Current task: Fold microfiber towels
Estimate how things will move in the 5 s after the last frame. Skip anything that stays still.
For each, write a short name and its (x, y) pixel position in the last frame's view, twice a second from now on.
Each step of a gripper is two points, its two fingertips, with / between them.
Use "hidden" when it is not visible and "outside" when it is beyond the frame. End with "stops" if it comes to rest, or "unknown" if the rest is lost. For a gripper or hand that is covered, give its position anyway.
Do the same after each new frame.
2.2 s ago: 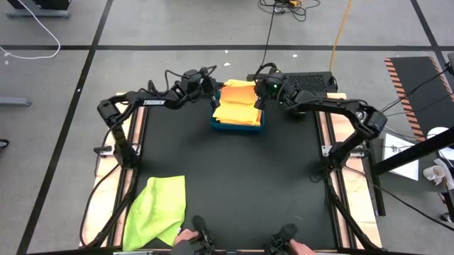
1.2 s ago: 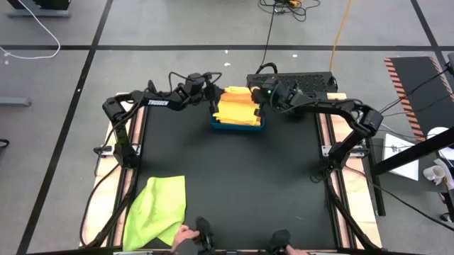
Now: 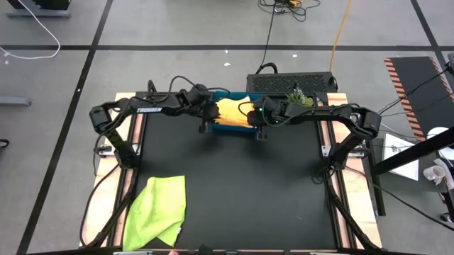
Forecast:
left gripper: (219, 114)/(219, 116) (219, 117)/(220, 122) (223, 113)/(224, 123) (226, 115)/(227, 123) (226, 110)/(230, 120) (225, 108)/(229, 117) (225, 110)/(229, 117) (220, 106)/(221, 115) (200, 138)/(198, 149) (185, 168)/(182, 176) (180, 176)/(178, 181)
right gripper: (248, 116)/(248, 118) (251, 118)/(251, 122) (249, 114)/(248, 124) (247, 115)/(246, 125) (247, 115)/(246, 125) (246, 114)/(245, 123) (248, 113)/(247, 122) (252, 110)/(250, 117) (252, 134)/(251, 142) (252, 157)/(253, 164) (254, 162)/(254, 170)

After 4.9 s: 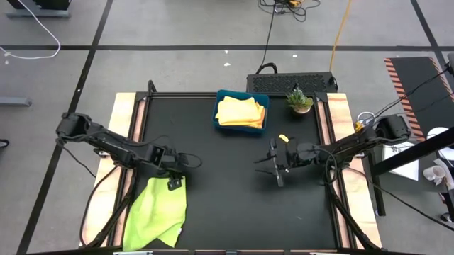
lime green microfiber towel: (157, 212) (162, 211) (173, 204) (204, 175) (214, 162) (214, 162) (224, 160) (237, 177) (253, 190) (260, 191) (260, 191)
left gripper: (179, 176)/(177, 181) (184, 176)/(182, 179) (192, 171)/(191, 173) (211, 148)/(211, 149) (215, 136)/(215, 137) (216, 135)/(216, 136) (210, 136)/(210, 138) (201, 151)/(201, 152) (206, 163)/(206, 166) (221, 168)/(221, 174) (237, 173)/(236, 181)
right gripper: (254, 162)/(255, 170) (253, 160)/(253, 168) (252, 159)/(252, 166) (249, 160)/(249, 168) (239, 166)/(240, 175) (240, 169)/(240, 173) (250, 171)/(250, 173) (270, 179)/(270, 180) (272, 173)/(272, 175) (267, 167)/(268, 169) (266, 168)/(267, 169)

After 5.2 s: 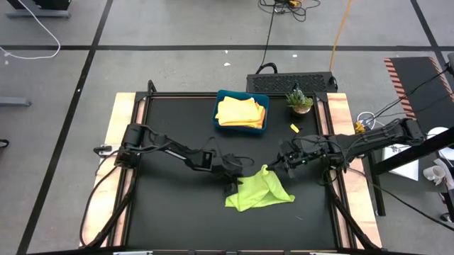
lime green microfiber towel: (260, 191) (258, 190) (252, 184) (249, 183) (244, 187) (235, 172) (239, 163) (239, 181) (233, 180) (234, 172) (234, 174)
left gripper: (243, 174)/(243, 183) (238, 177)/(238, 179) (230, 173)/(230, 175) (217, 173)/(217, 174) (206, 171)/(206, 172) (205, 148)/(205, 150) (206, 148)/(206, 149) (201, 166)/(201, 167) (199, 155)/(199, 156) (201, 150)/(200, 152) (203, 172)/(202, 174)
right gripper: (266, 168)/(267, 169) (266, 168)/(266, 169) (267, 168)/(267, 170) (274, 175)/(275, 176) (275, 178)/(276, 179) (267, 160)/(268, 161) (268, 158)/(269, 160) (275, 173)/(276, 175) (267, 159)/(268, 160) (263, 157)/(264, 159) (264, 172)/(264, 173)

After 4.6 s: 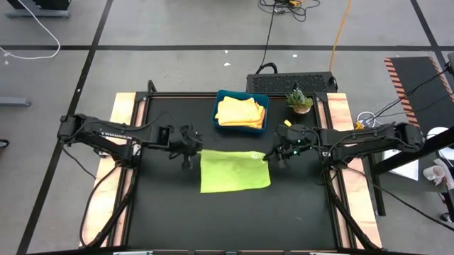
lime green microfiber towel: (234, 171) (233, 175) (232, 180) (233, 180) (233, 180) (233, 180) (233, 180) (232, 180) stops
left gripper: (201, 150)/(201, 152) (203, 178)/(202, 179) (202, 191)/(201, 192) (203, 190)/(201, 193) (217, 180)/(213, 191) (231, 174)/(229, 183) (238, 162)/(240, 172) (247, 158)/(248, 171) (250, 158)/(248, 171) (255, 163)/(252, 176) (254, 166)/(252, 172)
right gripper: (262, 158)/(263, 159) (264, 175)/(265, 176) (265, 190)/(266, 191) (262, 186)/(268, 193) (258, 168)/(260, 175) (261, 165)/(264, 171) (263, 165)/(265, 168) (257, 166)/(258, 167) (254, 167)/(254, 168) stops

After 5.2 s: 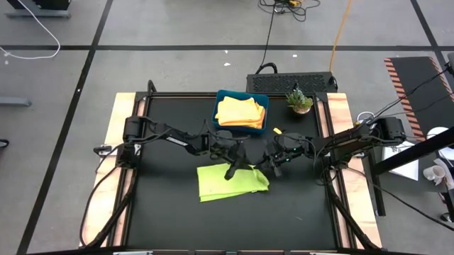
lime green microfiber towel: (230, 181) (230, 180) (229, 178) (227, 177) (226, 177) (226, 177) (226, 173) (227, 169) (227, 168) (226, 173) (228, 186)
left gripper: (253, 167)/(252, 169) (253, 167)/(253, 168) (254, 161)/(253, 162) (250, 160)/(250, 162) (248, 164)/(248, 165) (249, 162)/(248, 163) (250, 153)/(250, 154) (250, 147)/(250, 149) (248, 147)/(247, 149) (235, 154)/(235, 156) (218, 174)/(218, 176)
right gripper: (253, 167)/(254, 169) (257, 171)/(259, 176) (261, 174)/(264, 182) (259, 172)/(263, 180) (259, 169)/(261, 176) (259, 169)/(260, 176) (258, 169)/(259, 171) (261, 162)/(262, 165) (260, 160)/(260, 162) (251, 172)/(252, 174) (249, 185)/(249, 186)

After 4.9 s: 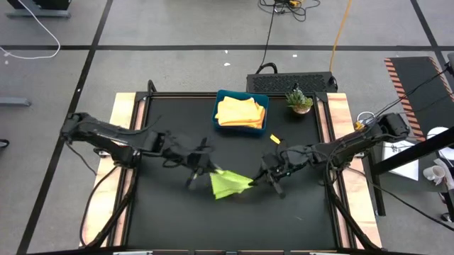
lime green microfiber towel: (230, 183) (224, 189) (223, 182) (223, 176) (219, 174) (218, 179) (217, 183) (217, 185) stops
left gripper: (220, 171)/(219, 173) (220, 173)/(219, 175) (227, 159)/(226, 160) (229, 151)/(228, 153) (215, 152)/(214, 154) (209, 164)/(207, 168) (203, 175)/(199, 182) (204, 169)/(199, 180) (209, 156)/(202, 164) (220, 164)/(218, 171) (217, 168)/(215, 171)
right gripper: (248, 183)/(249, 185) (250, 182)/(251, 184) (249, 172)/(250, 173) (247, 166)/(247, 167) (238, 167)/(239, 169) (235, 178)/(236, 182) (231, 189)/(233, 195) (230, 178)/(231, 186) (233, 172)/(233, 178) (233, 172)/(233, 178) (235, 173)/(235, 176)

